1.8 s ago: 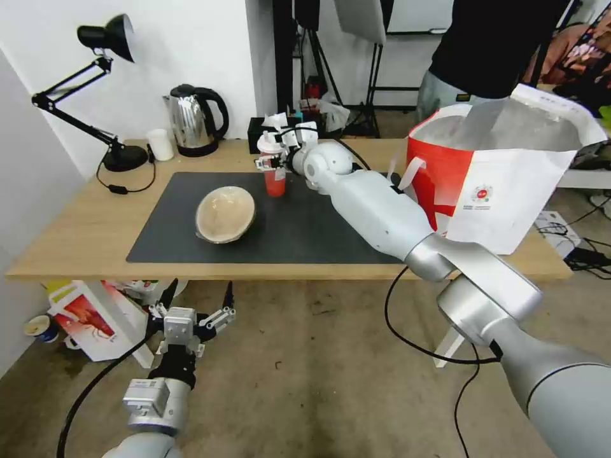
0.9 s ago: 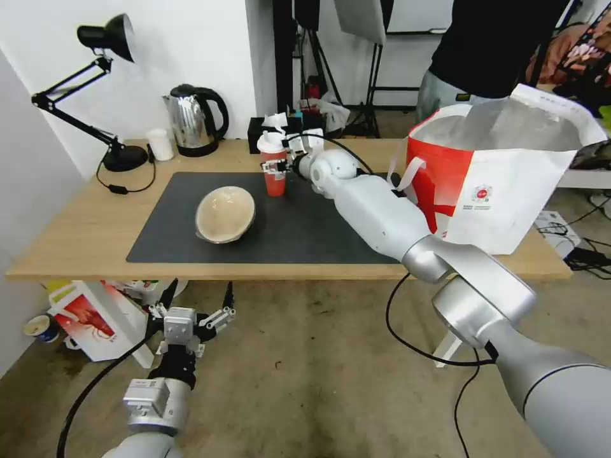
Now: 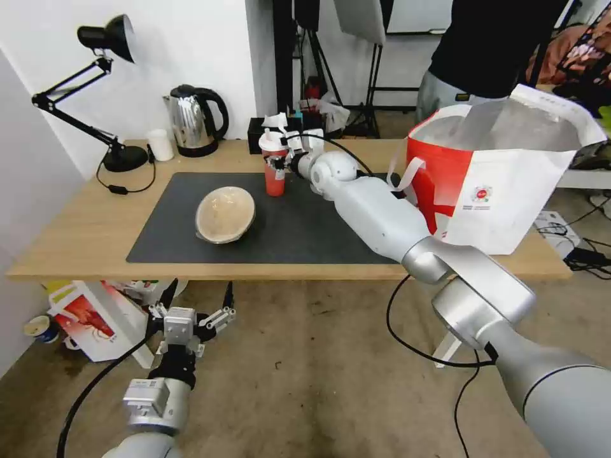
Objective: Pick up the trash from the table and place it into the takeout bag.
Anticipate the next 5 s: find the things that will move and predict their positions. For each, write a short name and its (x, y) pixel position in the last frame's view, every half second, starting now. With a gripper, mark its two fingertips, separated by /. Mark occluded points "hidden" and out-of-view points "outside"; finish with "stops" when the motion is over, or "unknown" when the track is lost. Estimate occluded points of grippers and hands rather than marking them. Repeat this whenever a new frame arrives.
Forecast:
red cup with white lid and straw: (274, 164) (285, 156) (304, 129) (324, 83) (384, 63) (442, 60) (483, 68) (501, 87) (506, 107) (510, 117) (496, 134)
robot's right gripper: (277, 158)/(266, 160) (284, 149)/(280, 150) (300, 124)/(296, 125) (320, 74)/(315, 75) (374, 46)/(368, 47) (441, 55)/(435, 55) (488, 56)/(483, 56) (497, 77)/(492, 78) (505, 99)/(500, 99) (512, 105)/(504, 106) (526, 108)/(493, 115)

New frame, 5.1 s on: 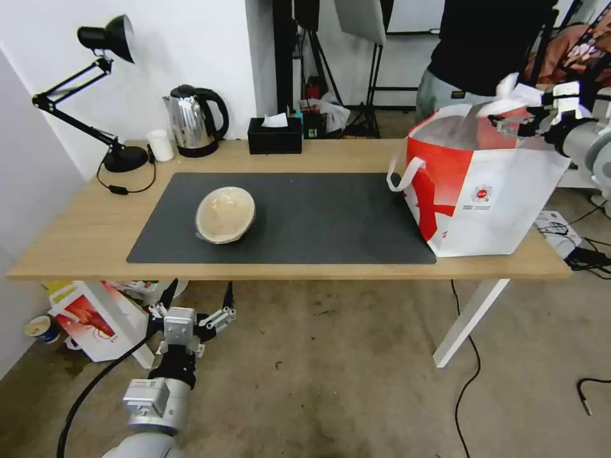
red cup with white lid and straw: (492, 138) (475, 179) stops
robot's right gripper: (527, 109)/(490, 116) (527, 110)/(480, 122) (533, 102)/(485, 113) (537, 25)/(487, 20) (510, 43)/(455, 32) (488, 120)/(429, 114) (487, 148)/(426, 143) (505, 178)/(437, 173) (505, 217)/(438, 211) (506, 253)/(437, 247) (506, 264)/(436, 258)

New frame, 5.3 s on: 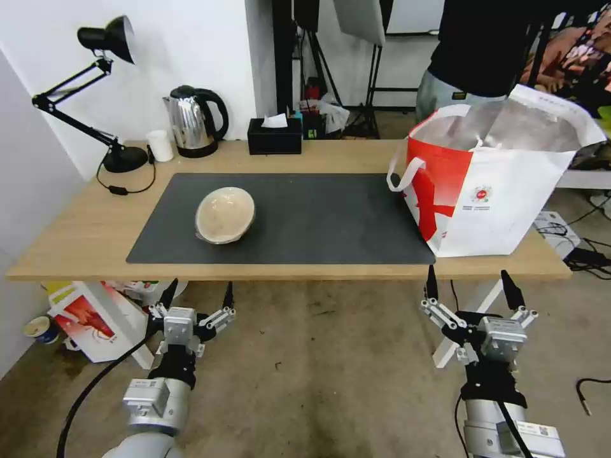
robot's left gripper: (179, 282)/(230, 284) (179, 282)/(230, 284) (179, 282)/(230, 284) (179, 282)/(230, 284) (179, 282)/(230, 284) (179, 282)/(230, 284) (179, 282)/(230, 284) (179, 282)/(230, 284) (177, 282)/(229, 284) (144, 264)/(194, 256) (135, 253)/(180, 240)
robot's right gripper: (502, 271)/(432, 266) (484, 275)/(418, 275) (476, 275)/(411, 277) (472, 276)/(408, 279) (479, 281)/(415, 281) stops

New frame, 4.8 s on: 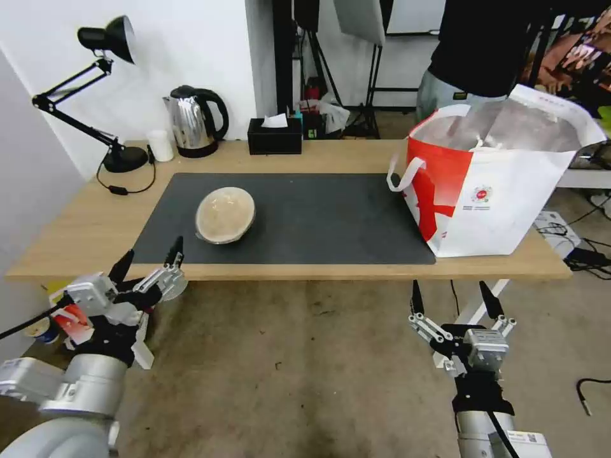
robot's left gripper: (135, 253)/(181, 240) (136, 251)/(177, 236) (142, 248)/(173, 229) (151, 253)/(169, 228) (159, 254)/(170, 226) (156, 253)/(167, 224) (161, 253)/(173, 225) (154, 247)/(166, 219) (155, 249)/(168, 222) (162, 249)/(176, 222) (167, 252)/(183, 223)

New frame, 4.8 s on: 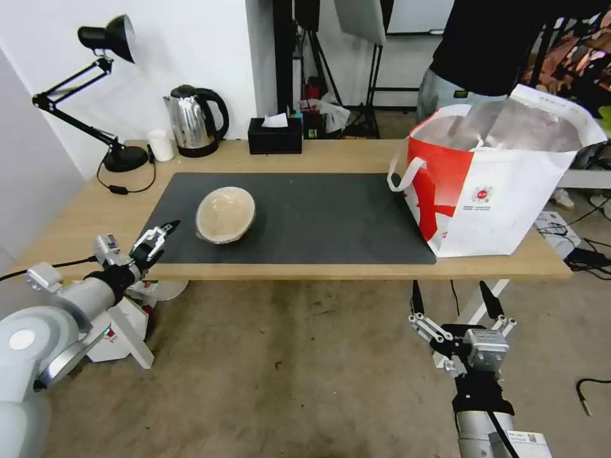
beige disposable bowl: (225, 215) (225, 215) (225, 215) (225, 215) (225, 215) (225, 215) (225, 215) (225, 215) (225, 215) (229, 214) (241, 216)
robot's left gripper: (165, 252)/(179, 224) (165, 251)/(181, 221) (166, 245)/(182, 215) (177, 242)/(192, 212) (183, 239)/(199, 210) (187, 237)/(204, 208) (195, 237)/(211, 209) (198, 235)/(214, 207) (202, 234)/(216, 210) (212, 231)/(220, 217) (216, 225)/(218, 222)

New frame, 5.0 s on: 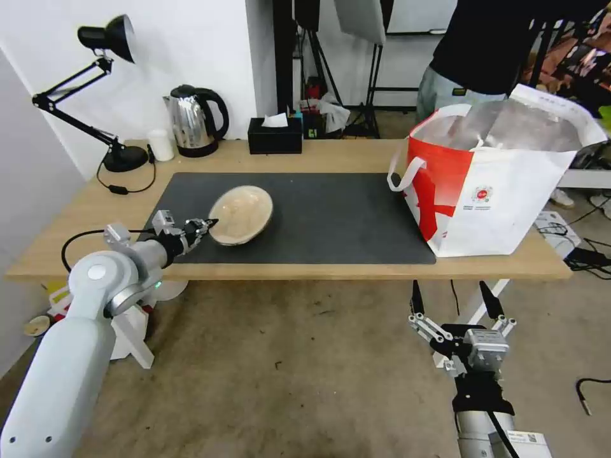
beige disposable bowl: (241, 216) (239, 207) (237, 197) (257, 158) (283, 110) (321, 55) (377, 45) (417, 54) (445, 57) (472, 62) (480, 79)
robot's left gripper: (216, 225)/(218, 222) (216, 225)/(216, 224) (214, 213)/(214, 213) (207, 159)/(207, 159) (231, 105)/(231, 105) (267, 82)/(267, 82) (336, 49)/(336, 49) (382, 63)/(382, 63) (411, 56)/(411, 56) (433, 61)/(434, 61) (442, 76)/(443, 76)

